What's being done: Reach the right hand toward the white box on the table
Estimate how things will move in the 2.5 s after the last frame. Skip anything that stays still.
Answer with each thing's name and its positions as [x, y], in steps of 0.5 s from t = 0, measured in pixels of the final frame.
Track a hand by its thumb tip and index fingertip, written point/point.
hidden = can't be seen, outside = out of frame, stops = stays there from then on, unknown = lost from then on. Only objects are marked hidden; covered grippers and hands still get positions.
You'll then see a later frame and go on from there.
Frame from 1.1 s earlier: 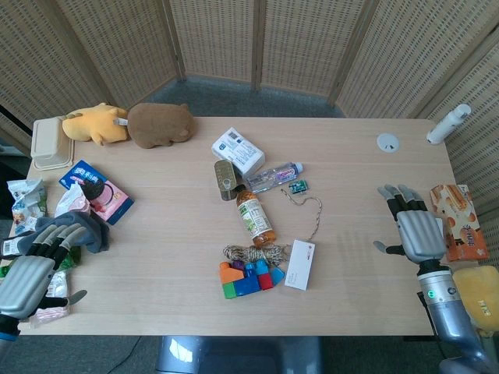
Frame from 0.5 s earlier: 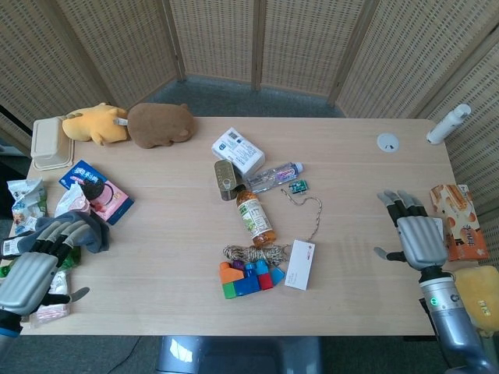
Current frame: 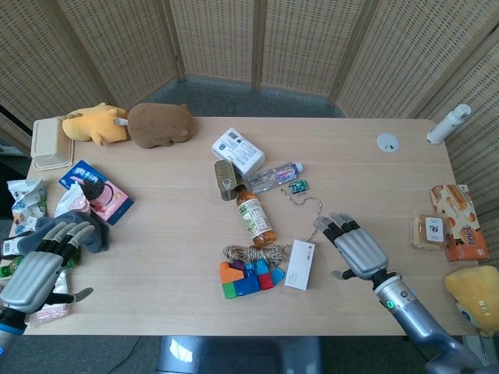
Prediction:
slim white box: [300, 265] [300, 265] [300, 265] [309, 270] [321, 264] [332, 237]
right hand: [334, 273]/[316, 224] [322, 281]/[294, 238] [319, 283]/[288, 245] [324, 280]/[300, 248] [334, 269]/[320, 242] [343, 245]/[336, 218]

